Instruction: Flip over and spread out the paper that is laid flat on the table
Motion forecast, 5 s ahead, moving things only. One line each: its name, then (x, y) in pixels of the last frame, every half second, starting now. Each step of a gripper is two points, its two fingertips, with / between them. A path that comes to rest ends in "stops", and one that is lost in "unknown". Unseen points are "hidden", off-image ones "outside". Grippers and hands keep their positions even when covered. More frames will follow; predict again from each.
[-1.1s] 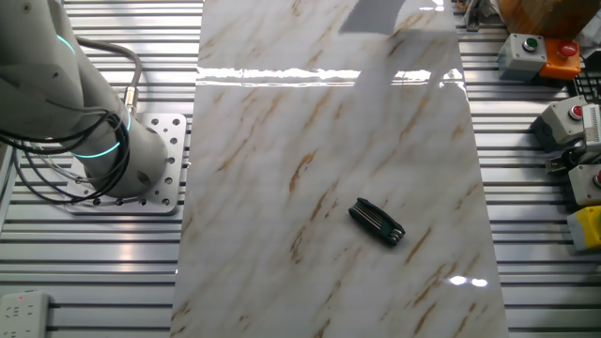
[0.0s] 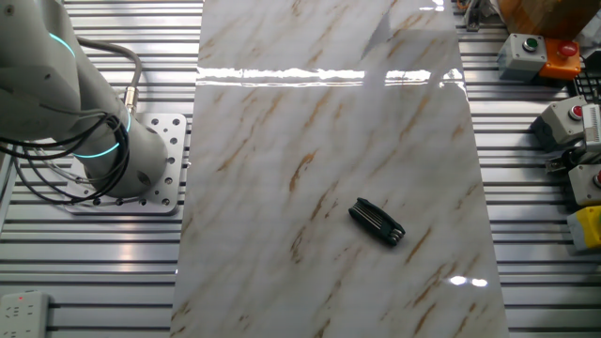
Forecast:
white sheet of paper: (389, 11) (399, 17) (411, 25) (417, 32) (421, 38) (424, 43) (425, 52) (413, 62) (398, 75) (383, 88) (364, 83)
gripper: outside outside outside outside outside outside (436, 3)/(436, 3) (432, 9)/(432, 9) (430, 13)/(430, 13) (429, 12)/(432, 14) (421, 7)/(439, 19)

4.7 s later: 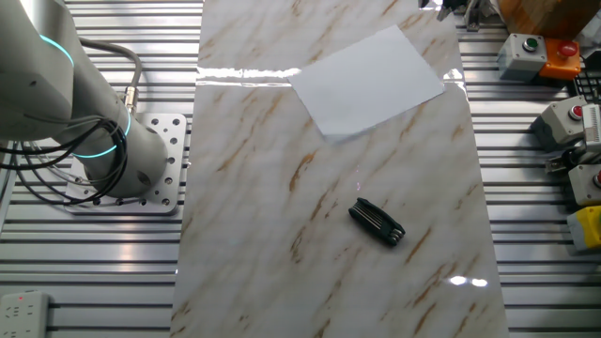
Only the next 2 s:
gripper: (427, 11)/(433, 15) (420, 7)/(439, 19) (420, 7)/(438, 20) (414, 8)/(431, 22) (406, 13)/(413, 23)

